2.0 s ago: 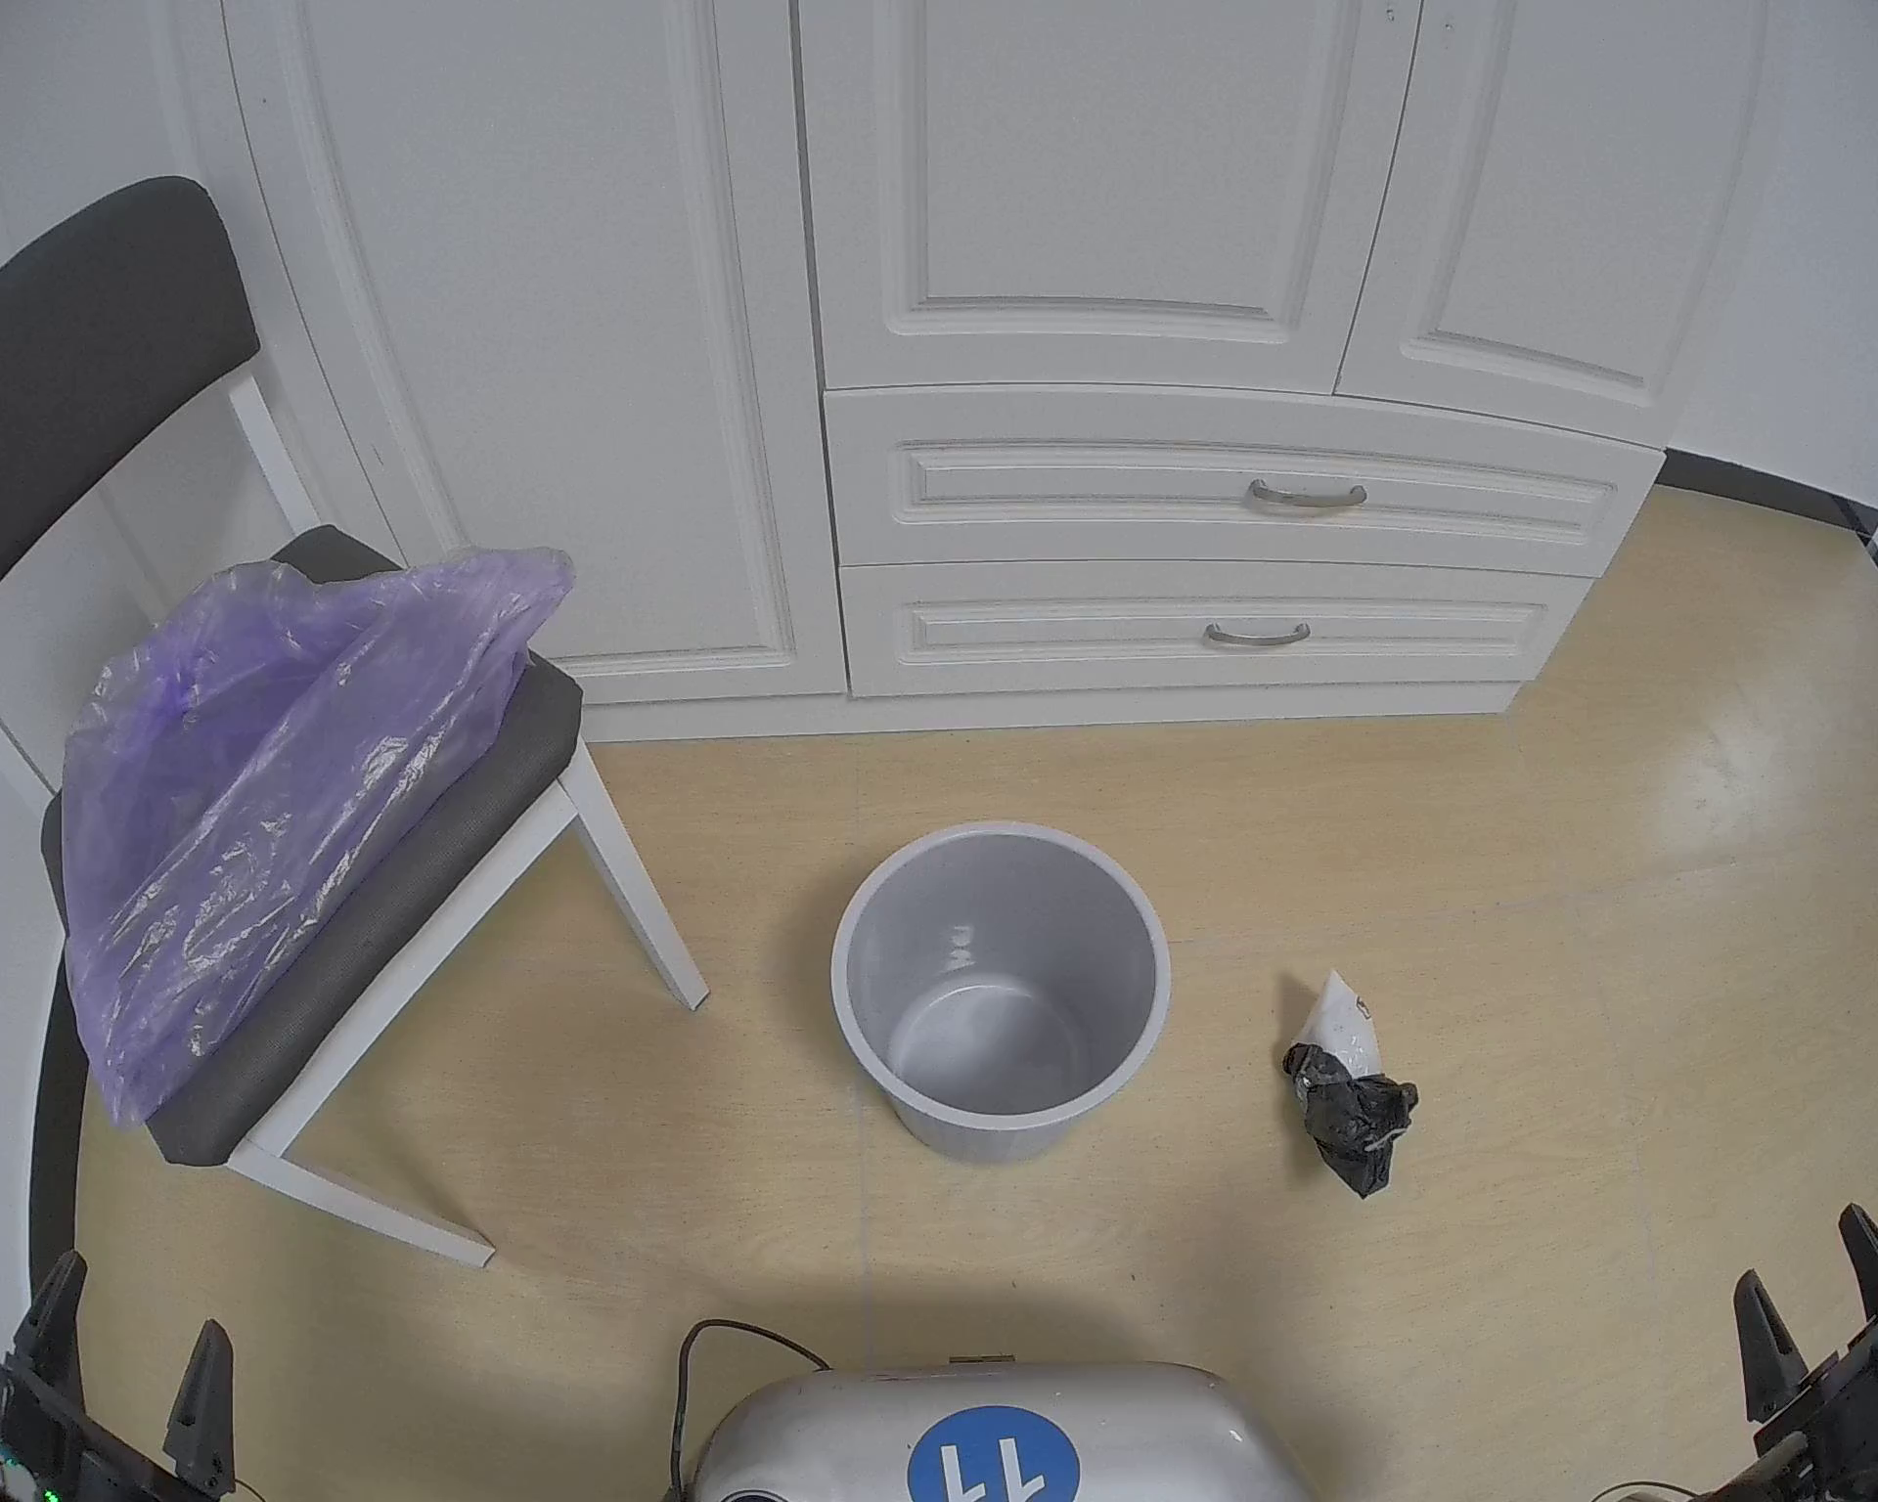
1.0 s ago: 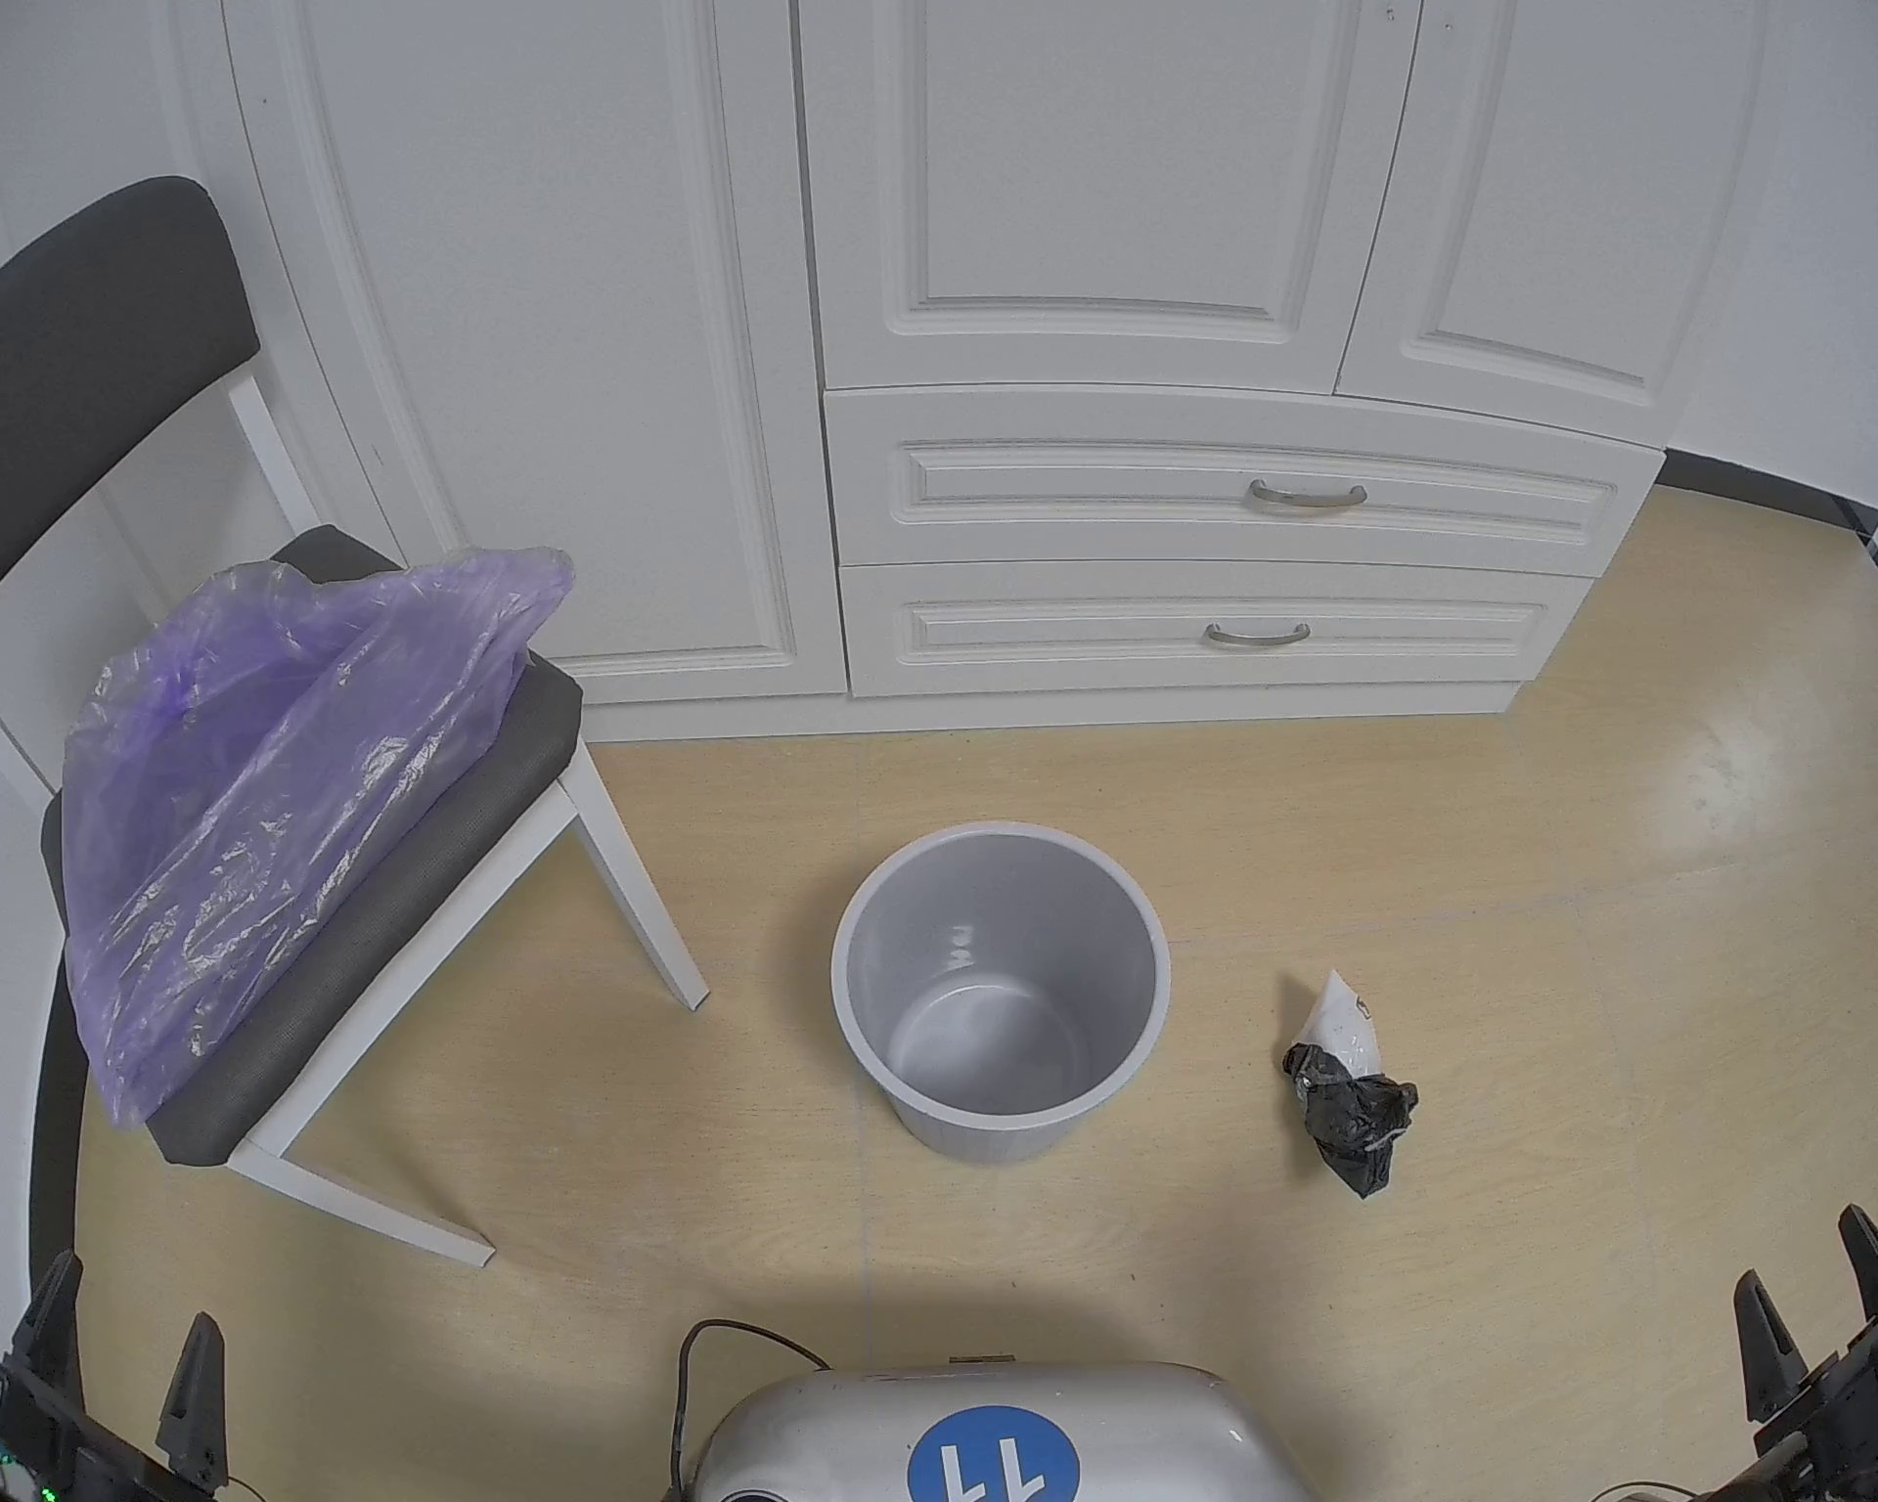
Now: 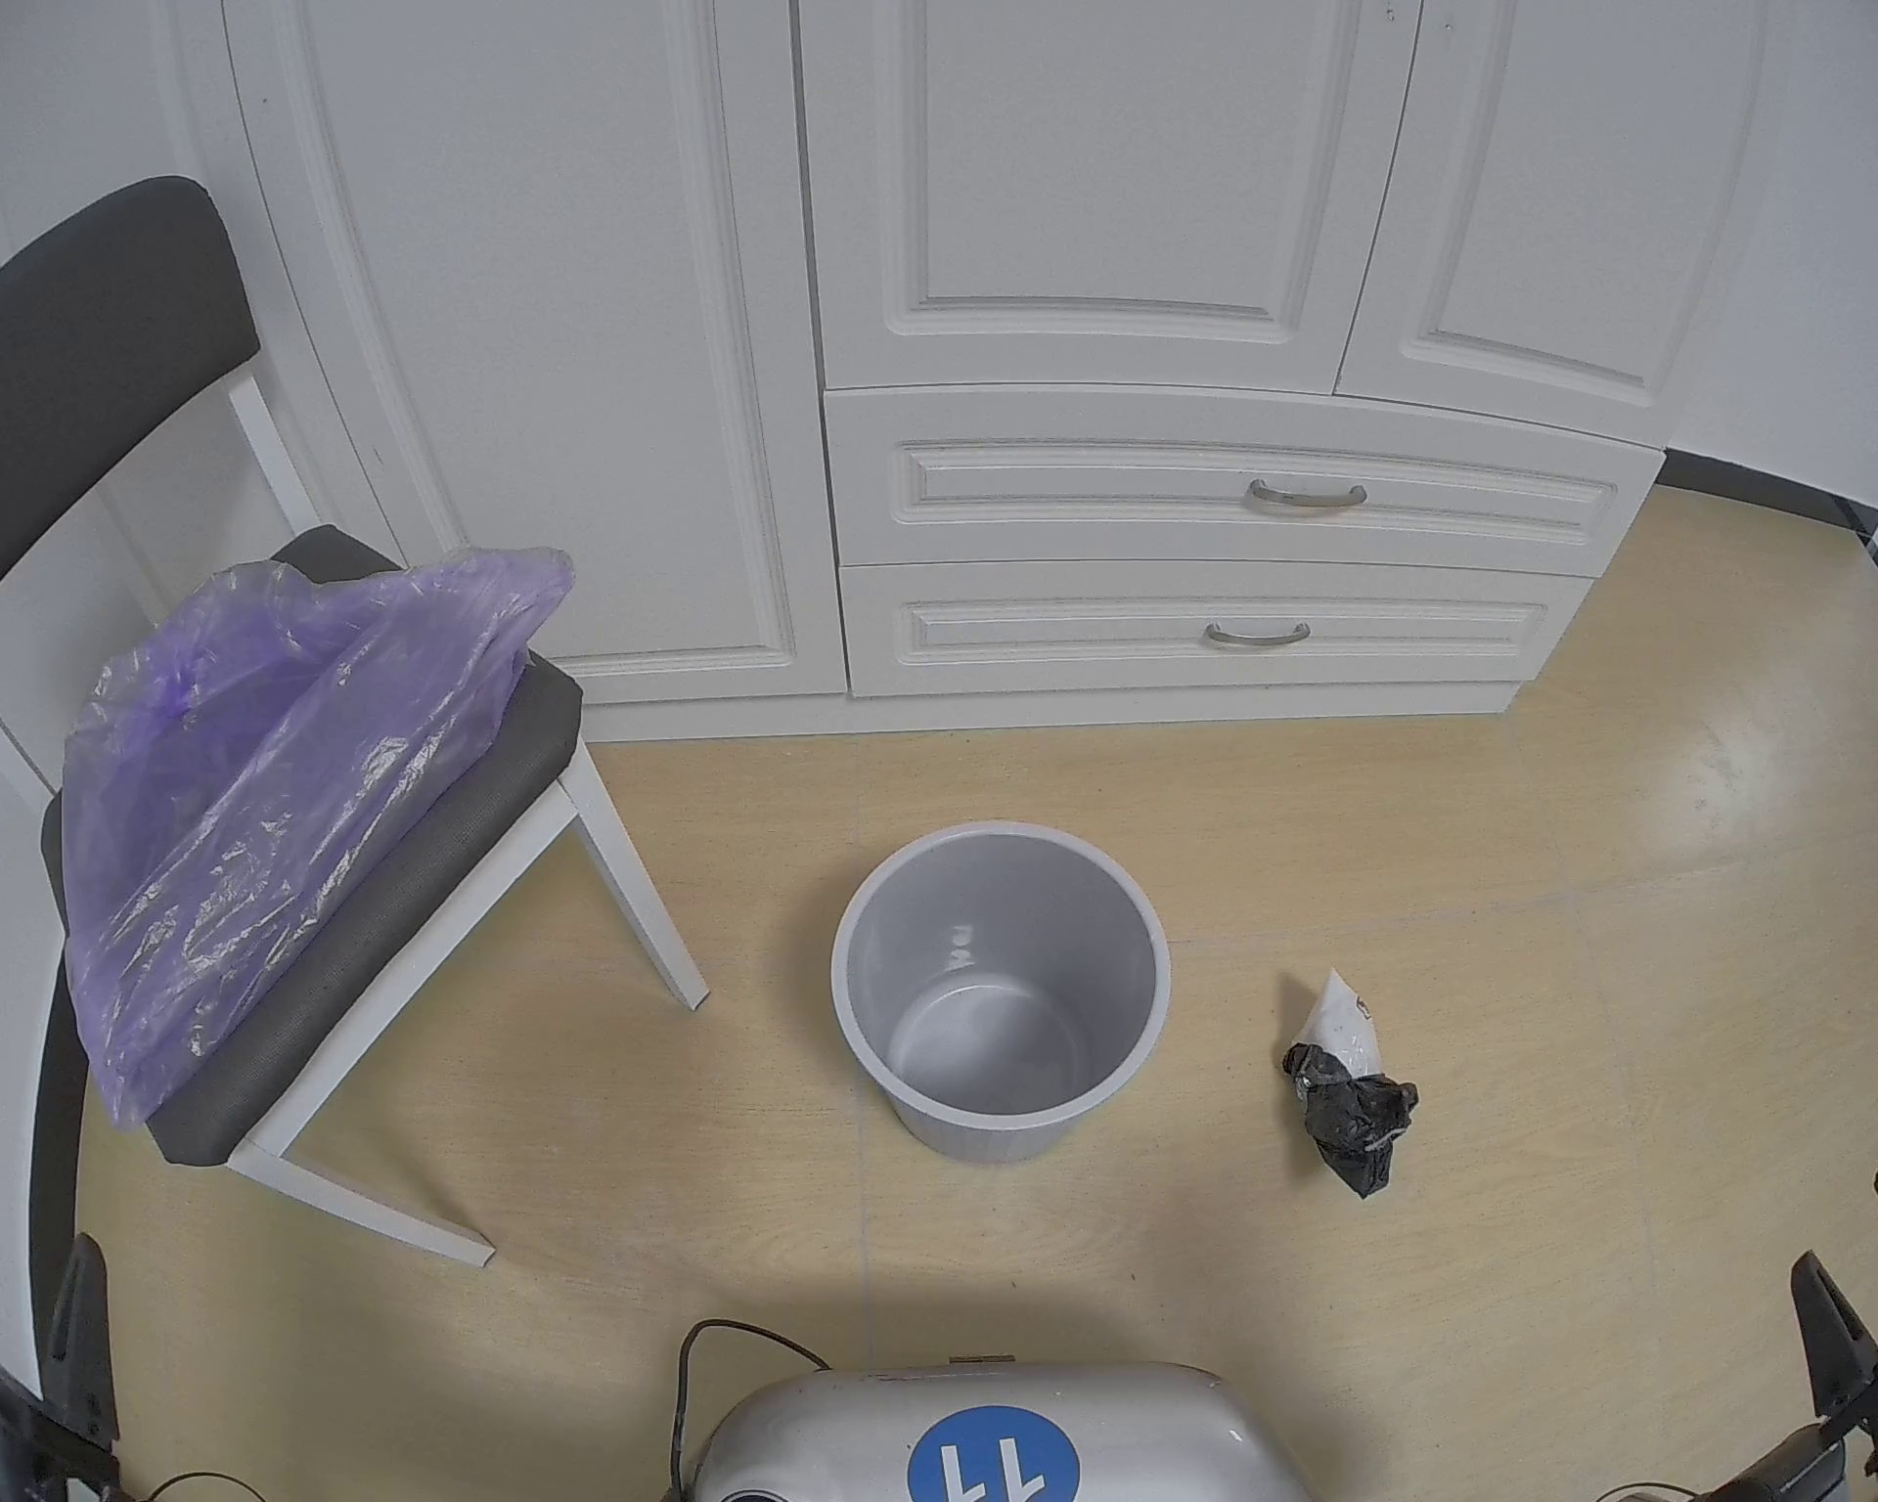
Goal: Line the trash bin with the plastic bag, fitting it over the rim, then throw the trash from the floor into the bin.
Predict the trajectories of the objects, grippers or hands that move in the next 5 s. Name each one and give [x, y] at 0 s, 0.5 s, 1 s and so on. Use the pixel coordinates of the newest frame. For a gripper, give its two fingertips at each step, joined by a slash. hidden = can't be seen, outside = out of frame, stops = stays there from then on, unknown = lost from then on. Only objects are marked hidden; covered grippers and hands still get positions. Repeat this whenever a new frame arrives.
robot's left gripper: outside/[90, 1244] outside/[42, 1069] outside/[76, 926] outside/[93, 1075] [35, 1082]/[153, 1154] [25, 1039]/[138, 1094] [32, 1039]/[142, 1090] [9, 988]/[115, 1025] outside/[63, 904] outside/[59, 894] [5, 889]/[11, 890]
robot's right gripper: [1803, 1259]/outside [1777, 1161]/[1871, 1085] [1767, 1063]/[1860, 1015] [1737, 1067]/[1833, 1026] [1713, 1100]/[1810, 1055] [1709, 1104]/[1808, 1059] [1709, 1108]/[1809, 1059] [1714, 1096]/[1813, 1047] [1714, 1088]/[1814, 1038] [1704, 1103]/[1803, 1042] [1706, 1105]/[1804, 1041]

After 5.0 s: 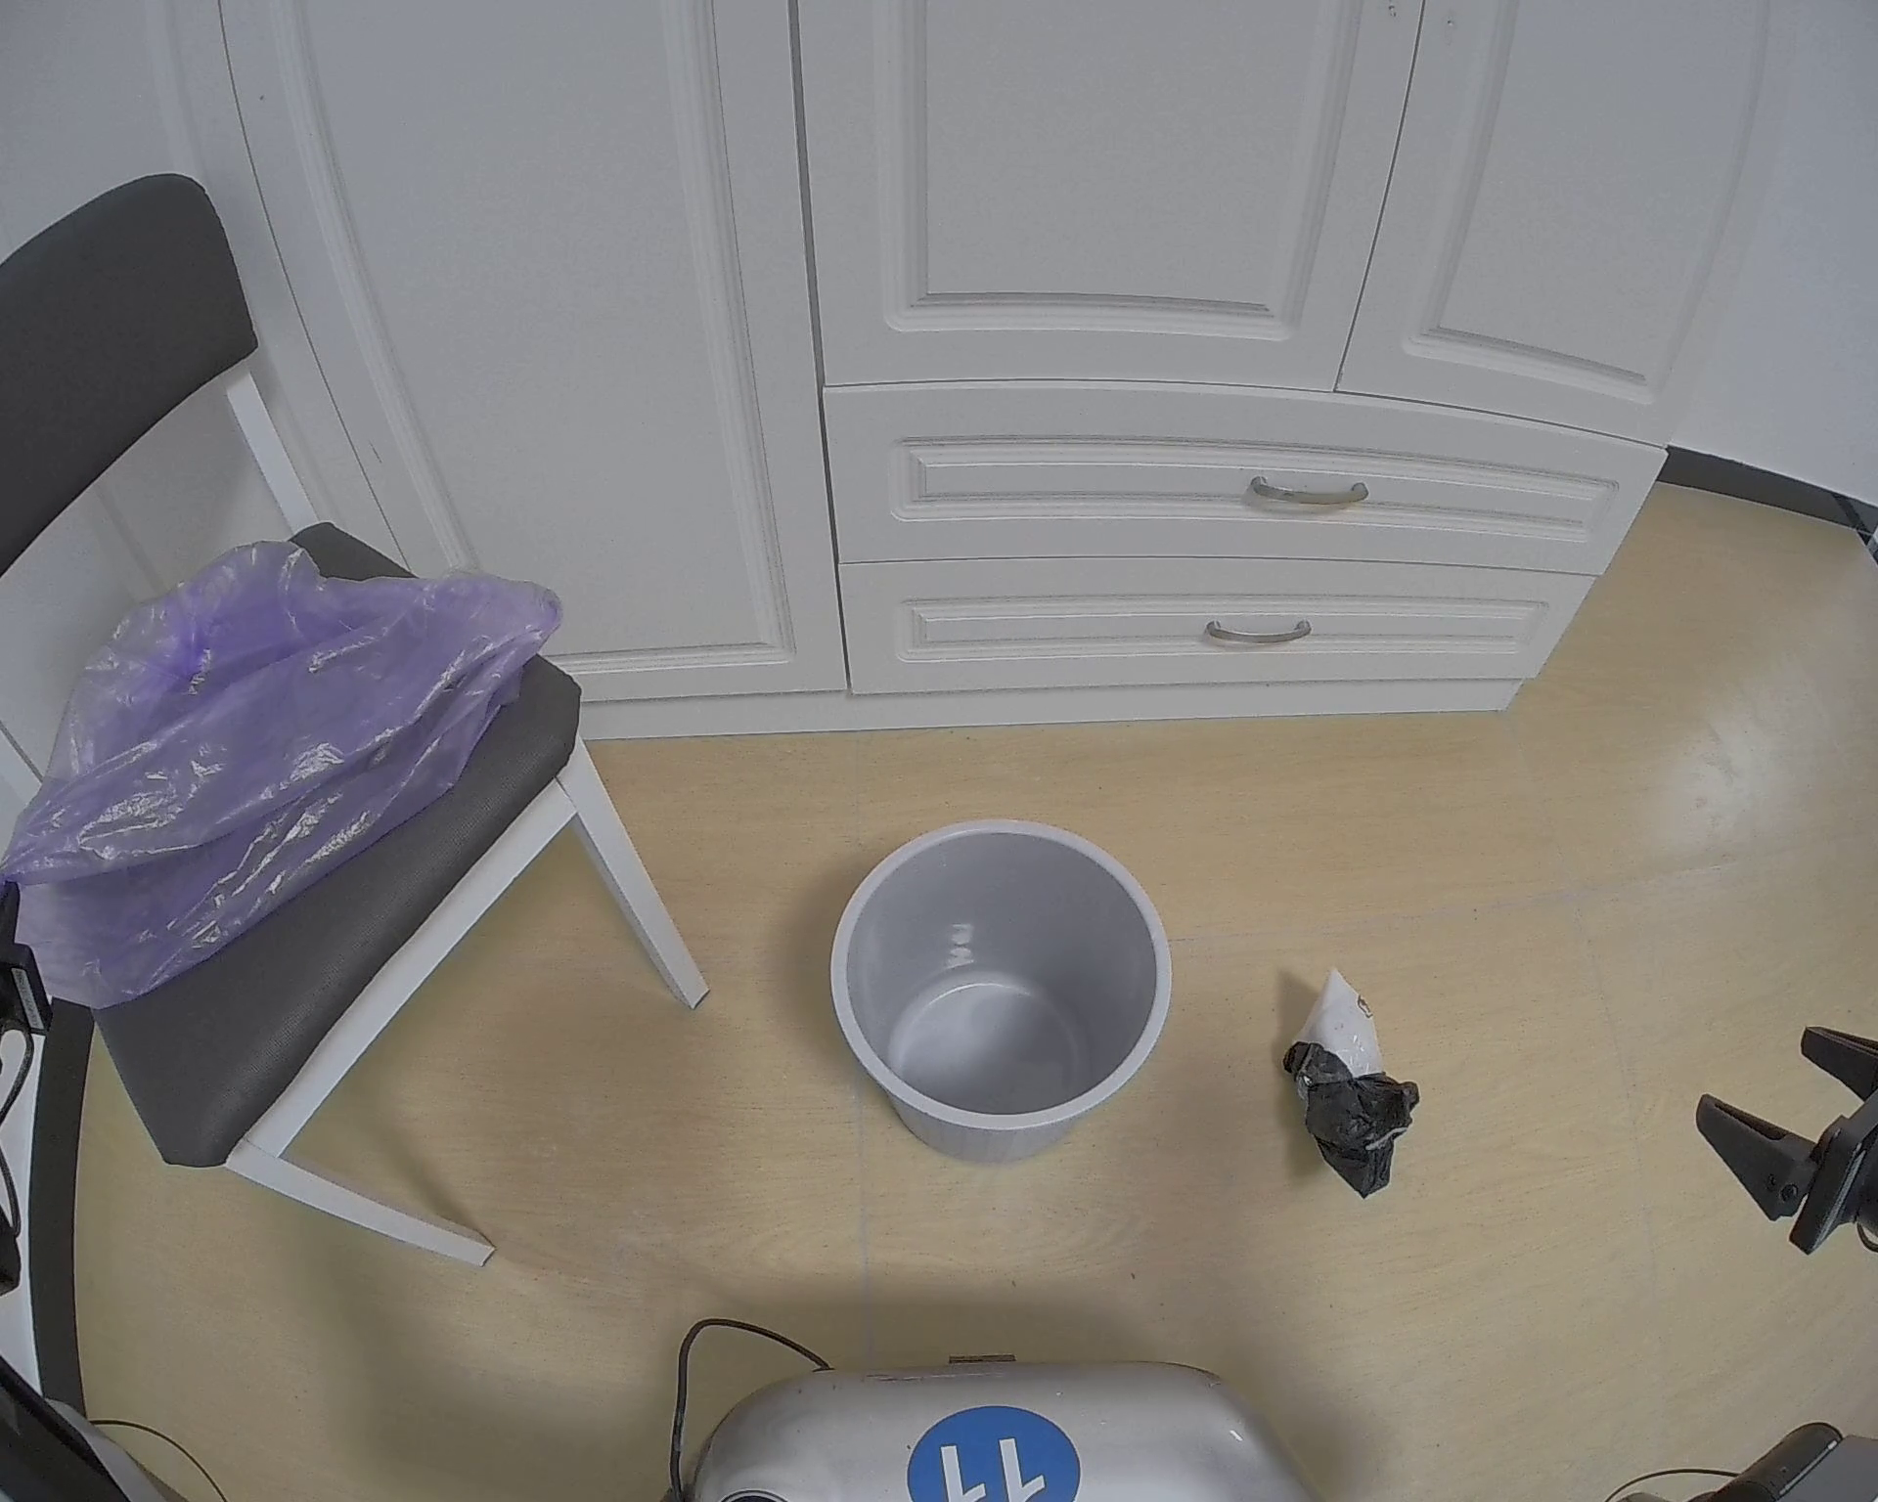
purple plastic bag: [264, 757] [264, 757] [305, 736] [352, 710] [379, 725] [364, 684] [399, 707] [474, 735] [553, 790] [624, 935] [588, 959]
robot's left gripper: [5, 889]/[11, 890] outside [63, 821]/[69, 821] [139, 787]/[146, 789] [138, 782]/[144, 784] [91, 639]/[97, 639] [172, 648]/[179, 646] [203, 551]/[207, 547] [274, 619]/[278, 619] [264, 633]/[264, 636] [209, 542]/[206, 542]
robot's right gripper: [1706, 1105]/[1804, 1041] [1718, 1104]/[1815, 1027] [1710, 1115]/[1806, 1032] [1701, 1091]/[1785, 987] [1697, 994]/[1761, 927] [1713, 997]/[1771, 923] [1668, 1041]/[1738, 962] [1534, 998]/[1610, 944] [1287, 970]/[1420, 943] [1188, 1086]/[1337, 1042] [1146, 1161]/[1299, 1101]

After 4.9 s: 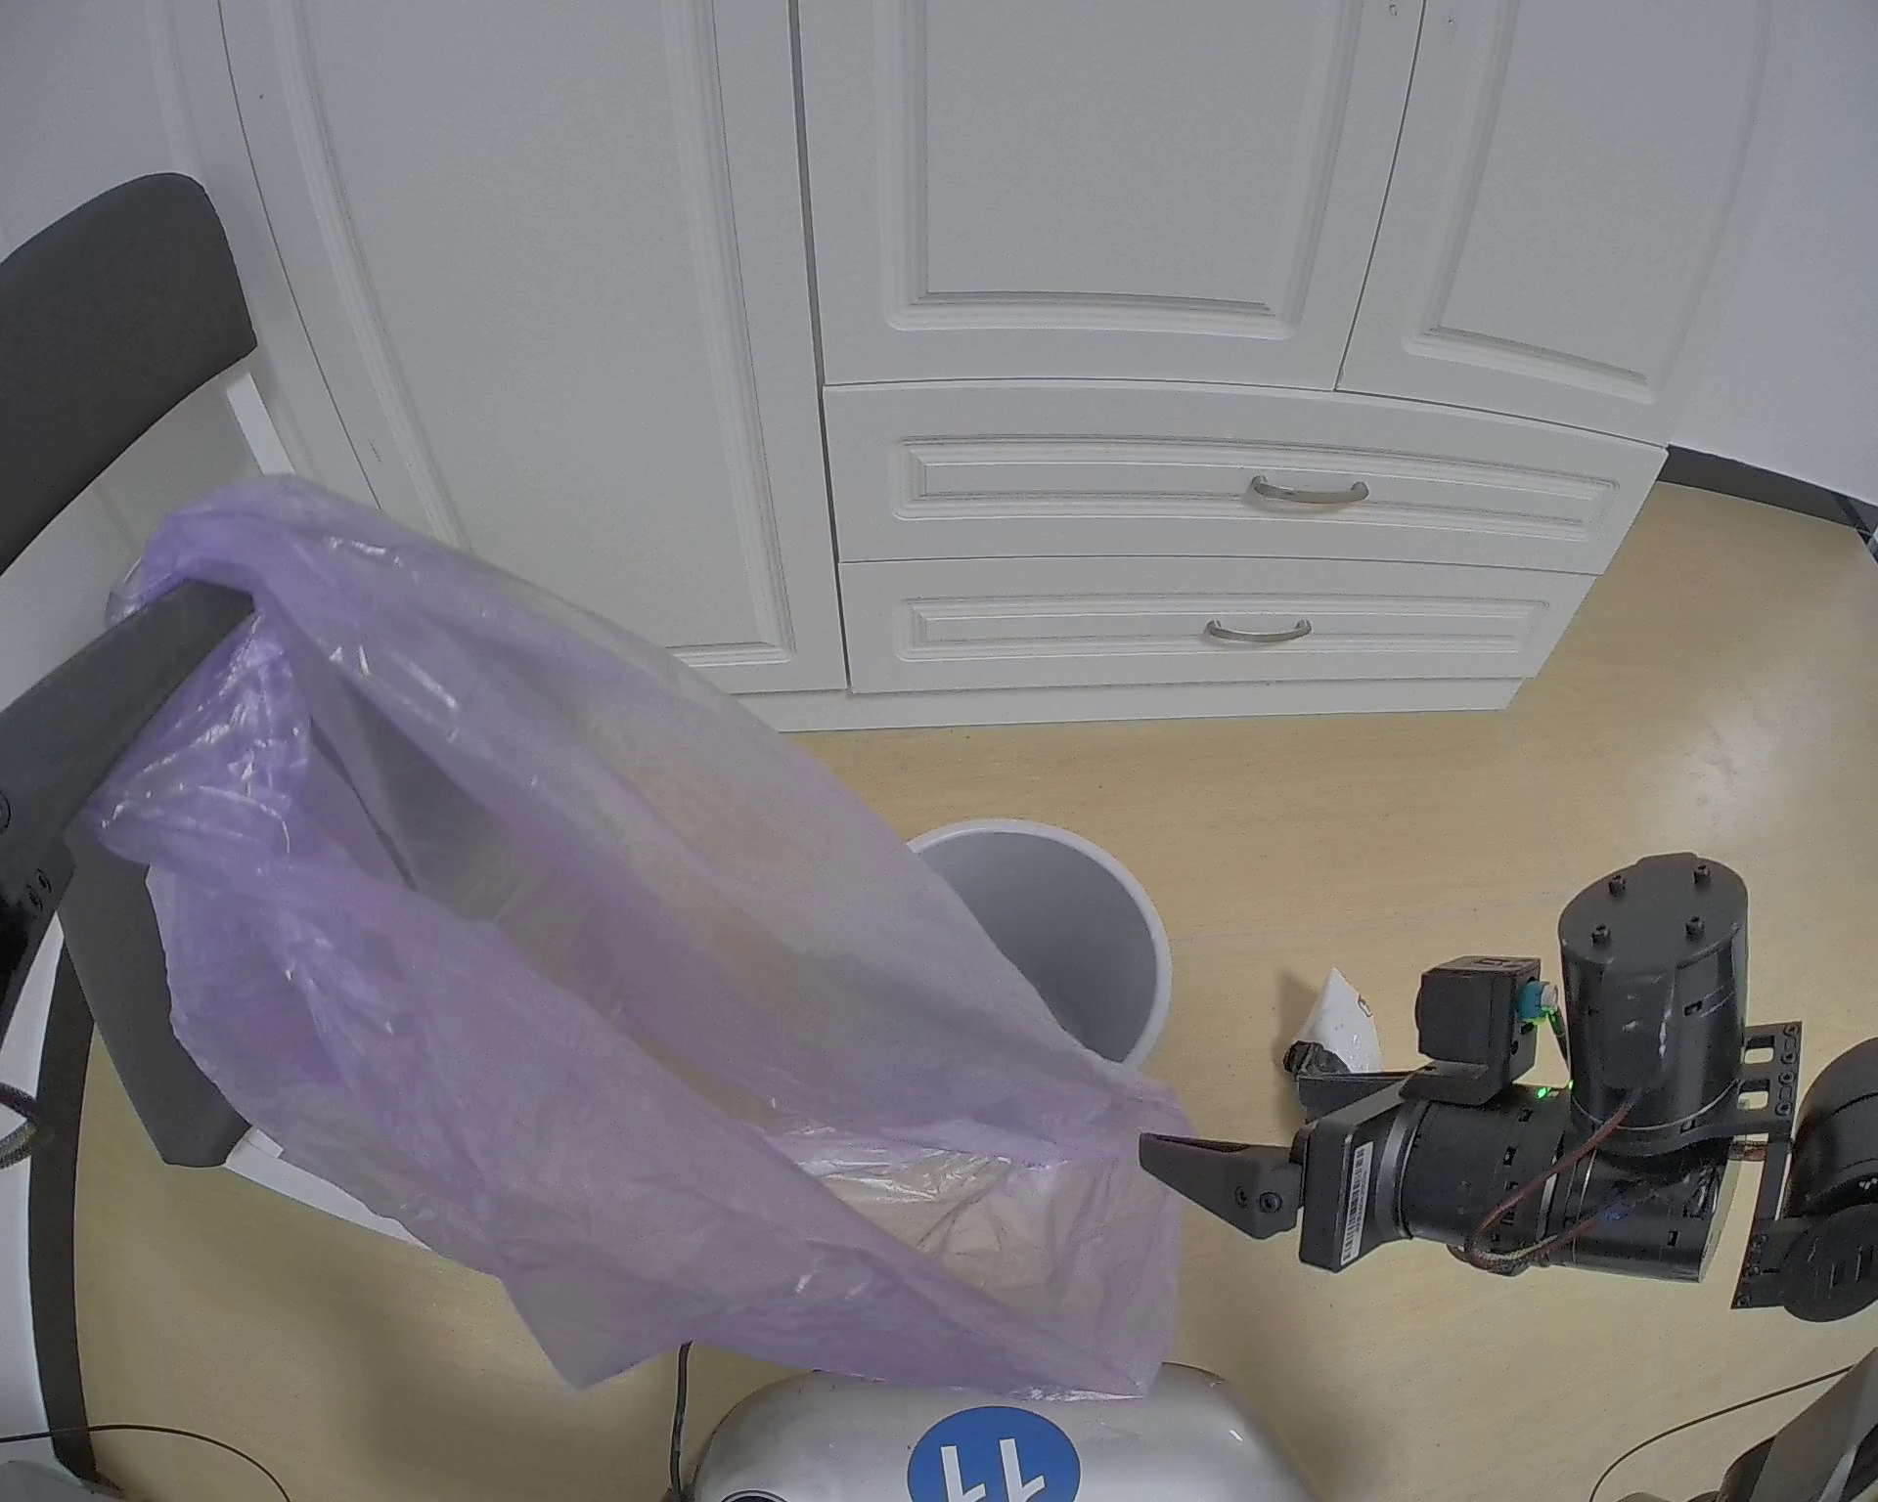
purple plastic bag: [596, 977] [569, 898] [584, 854] [589, 826] [580, 836] [770, 906] [992, 983] [1087, 1024] [987, 1047] [993, 1031] [1012, 1023]
robot's left gripper: [229, 592]/[228, 593] [197, 487]/[192, 484] [169, 468]/[162, 464] [146, 459]/[139, 455] [146, 461]/[139, 457] [214, 525]/[208, 522] [580, 913]/[588, 917] [652, 977]/[663, 980] [537, 862]/[546, 863] [512, 831]/[522, 832] [522, 823]/[533, 825]
robot's right gripper: [1150, 1147]/[1303, 1091] [1083, 1186]/[1241, 1135] [1032, 1055]/[1182, 1056] [1047, 967]/[1188, 988] [1090, 992]/[1145, 1000] [1192, 905]/[1199, 907] [1410, 700]/[1415, 704] [1435, 726]/[1439, 728] [1452, 961]/[1459, 956] [1501, 1070]/[1508, 1063] [1506, 1083]/[1514, 1075]

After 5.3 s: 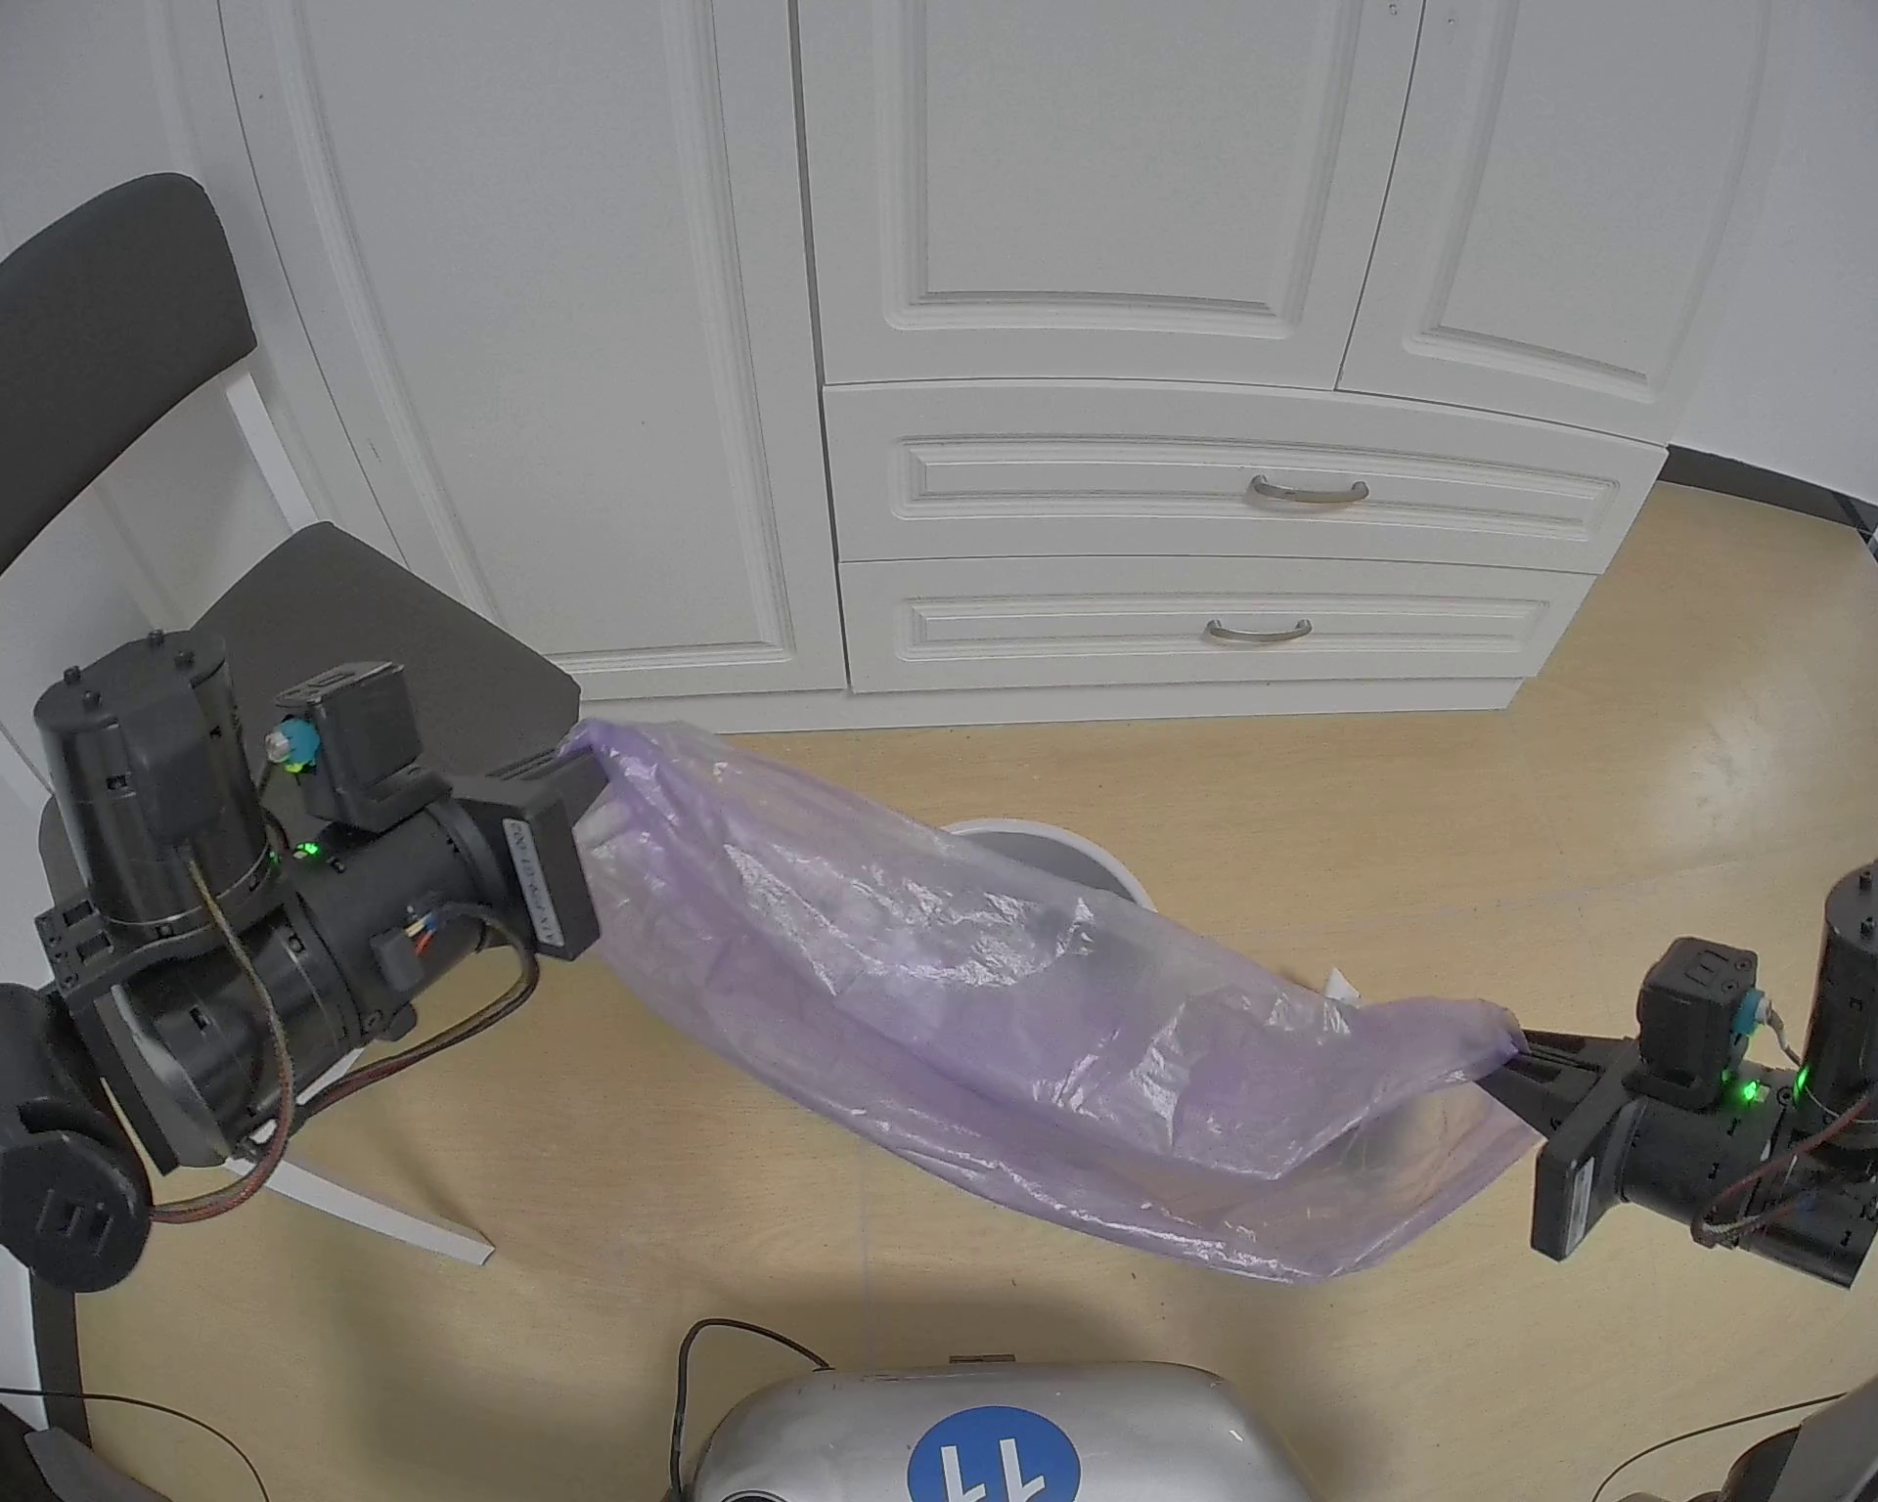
purple plastic bag: [1024, 1018] [1090, 963] [1068, 985] [993, 1056] [951, 1091] [927, 1090] [911, 1088] [916, 1086] [926, 1079] [939, 1070] [952, 1061]
robot's left gripper: [600, 758]/[610, 759] [815, 734]/[826, 735] [917, 865]/[927, 865] [831, 943]/[839, 943] [784, 1022]/[791, 1021] [731, 1068]/[845, 1065] [770, 1122]/[896, 1125] [807, 1143]/[933, 1144] [848, 1144]/[974, 1136] [880, 1114]/[1008, 1096] [906, 1104]/[1012, 1089]
robot's right gripper: [1471, 1054]/[1478, 1047] [1368, 758]/[1376, 755] [1142, 893]/[1150, 889] [1044, 903]/[1053, 900] [963, 921]/[971, 923] [930, 925]/[938, 927] [915, 917]/[922, 920] [879, 927]/[886, 930] [832, 954]/[839, 958] [832, 944]/[839, 948] [833, 933]/[840, 936]

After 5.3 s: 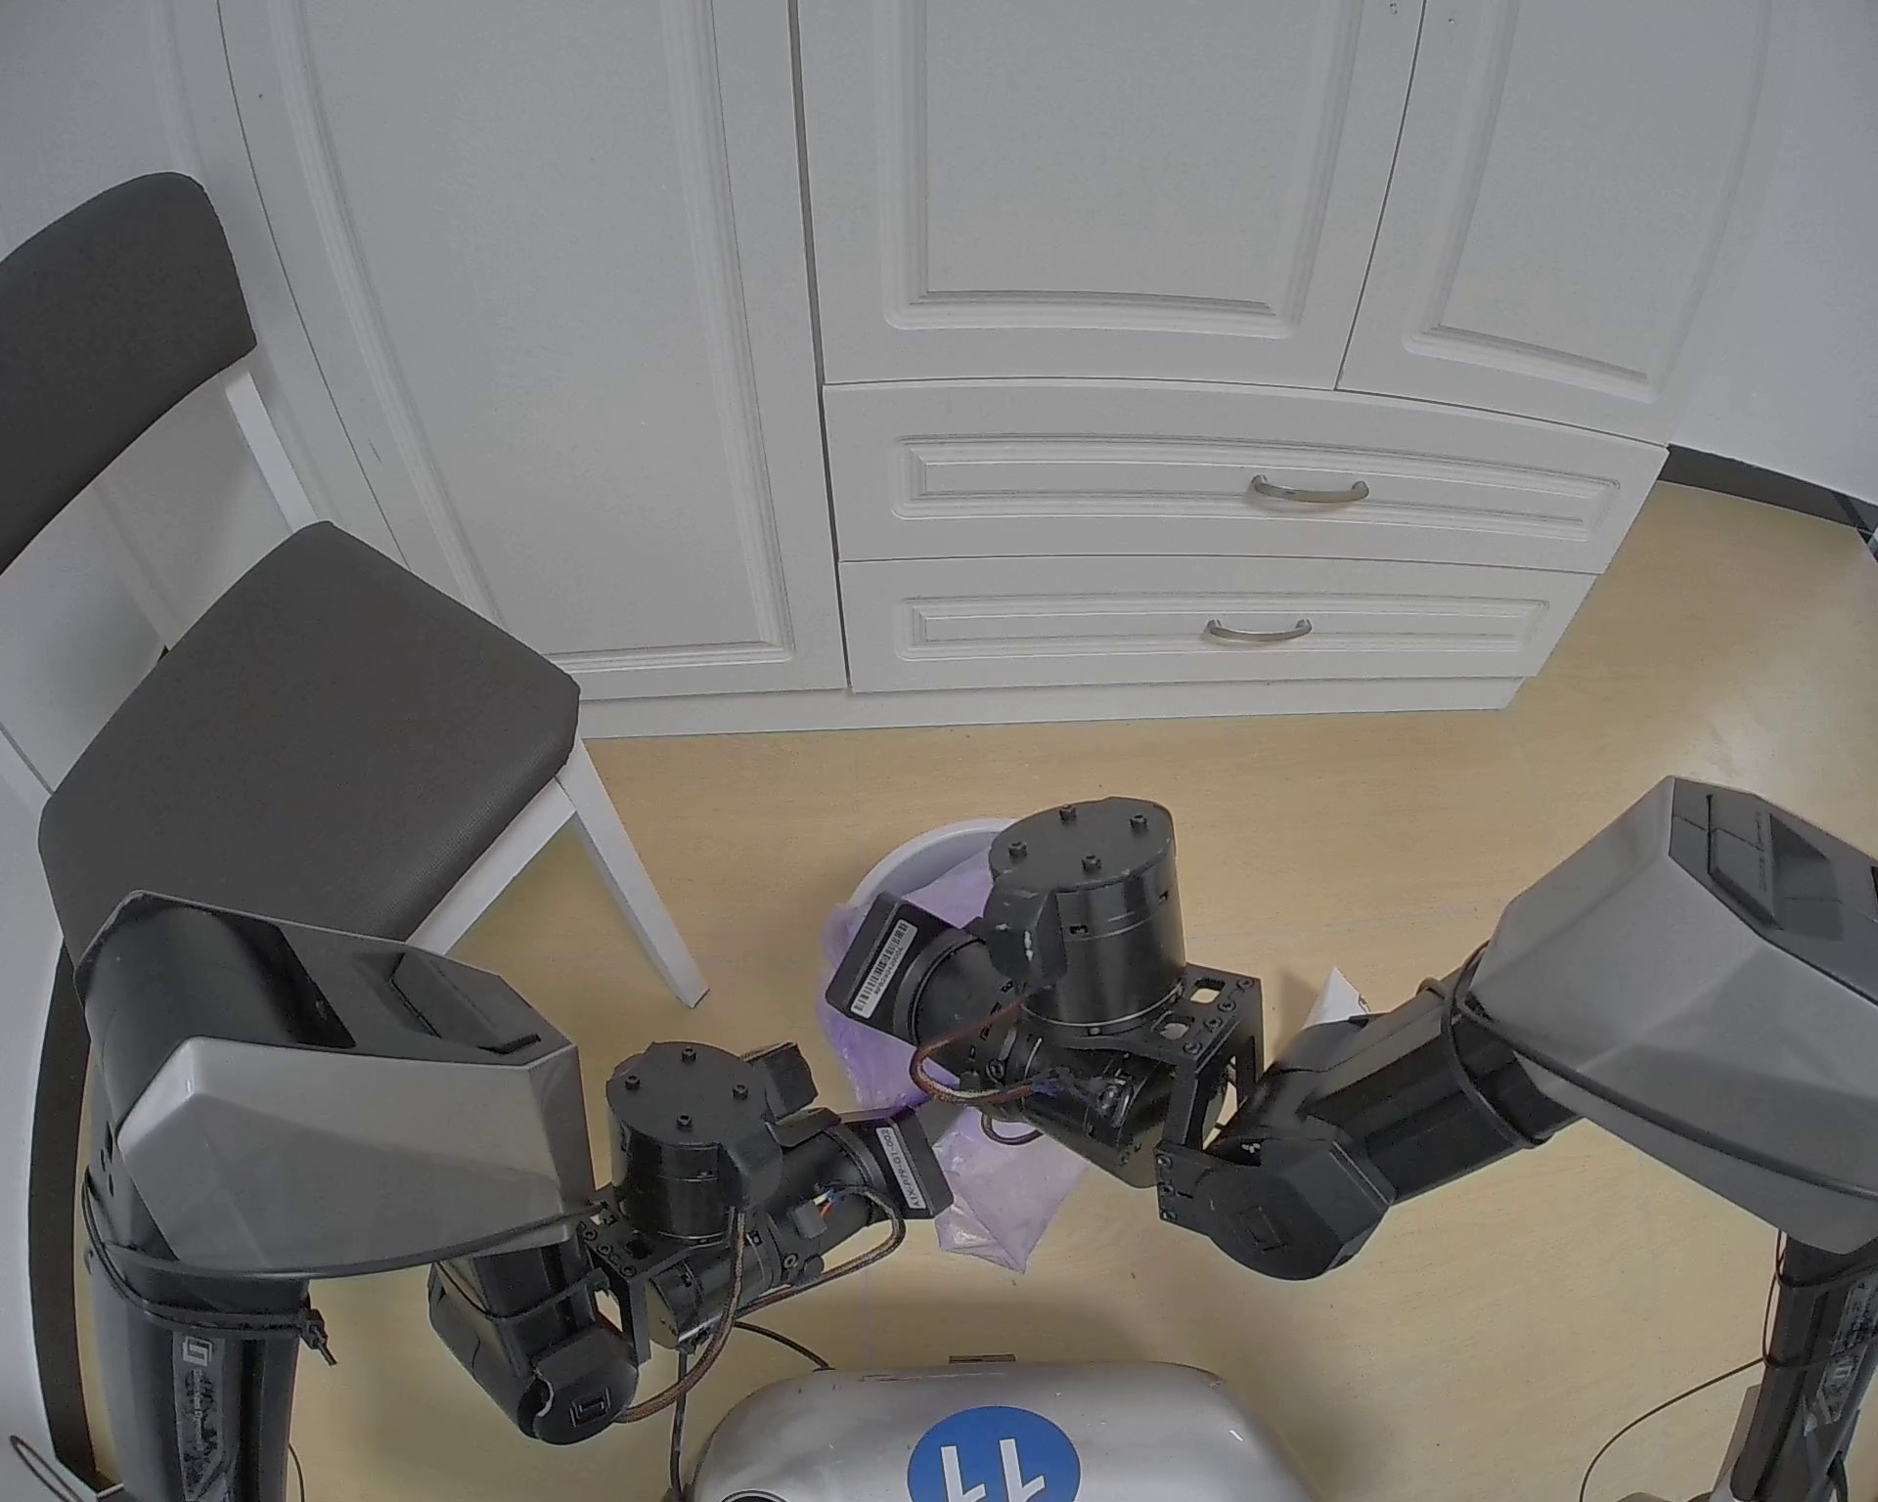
purple plastic bag: [959, 1056] [965, 1041] [965, 1050] [965, 1038] [978, 1011] [991, 984] [1009, 977] [997, 987] stops
robot's left gripper: [951, 1100]/[958, 1099] [946, 1102]/[953, 1101] [938, 1105]/[945, 1104] [939, 1091]/[946, 1090] [1010, 957]/[1017, 956] [981, 914]/[987, 910] [1017, 974]/[1025, 970] [969, 1016]/[1114, 991] [759, 978]/[919, 1010] [698, 995]/[847, 1031] [700, 1013]/[845, 1051]
robot's right gripper: [844, 930]/[851, 934] [835, 882]/[979, 931] [954, 943]/[1109, 942] [1045, 1031]/[1196, 971] [1173, 858]/[1319, 827] [1199, 821]/[1342, 804] [1182, 821]/[1324, 811] [1167, 858]/[1308, 841] [1092, 972]/[1240, 933] [1038, 959]/[1182, 905] [1048, 934]/[1175, 874]

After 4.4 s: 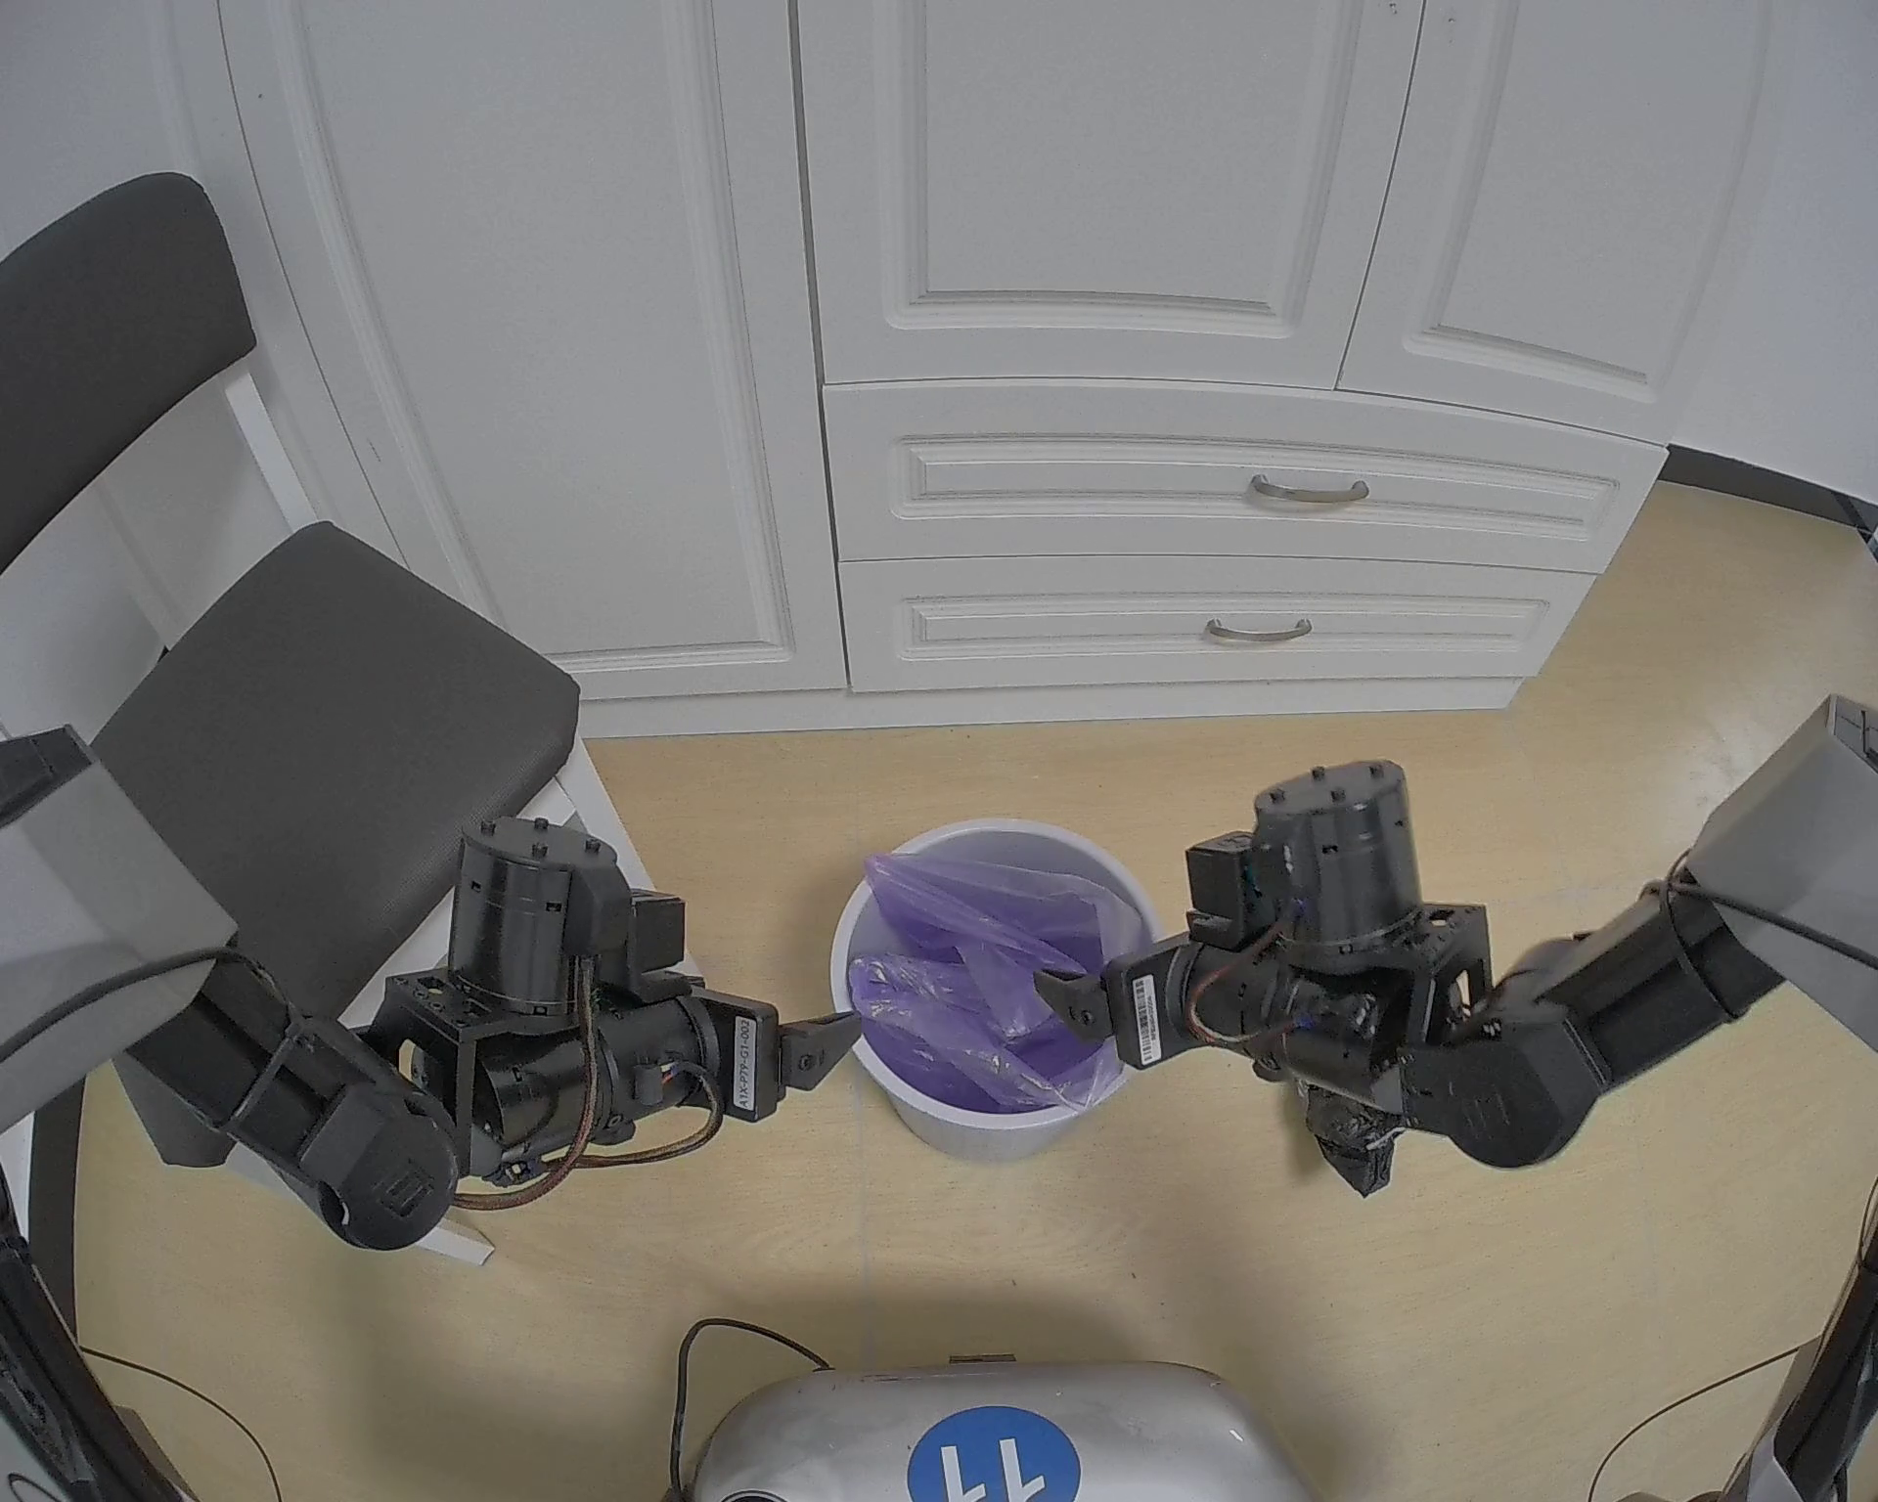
robot's left gripper: [701, 991]/[851, 1025] [697, 1014]/[843, 1052] [706, 1020]/[850, 1057] [725, 1001]/[868, 1033] [797, 997]/[934, 1000] [826, 958]/[958, 936] [877, 948]/[884, 946] [823, 930]/[831, 930] [838, 958]/[845, 958] [844, 937]/[851, 937] [840, 932]/[847, 932]
robot's right gripper: [1044, 971]/[1189, 918] [1043, 922]/[1175, 862] [1082, 920]/[1145, 899] [1068, 890]/[1075, 889] [1049, 889]/[1057, 888] [1048, 915]/[1057, 913] [1102, 915]/[1110, 913] [1169, 803]/[1176, 802] [1137, 766]/[1158, 765] [1065, 814]/[1209, 829] [1035, 912]/[1175, 921]

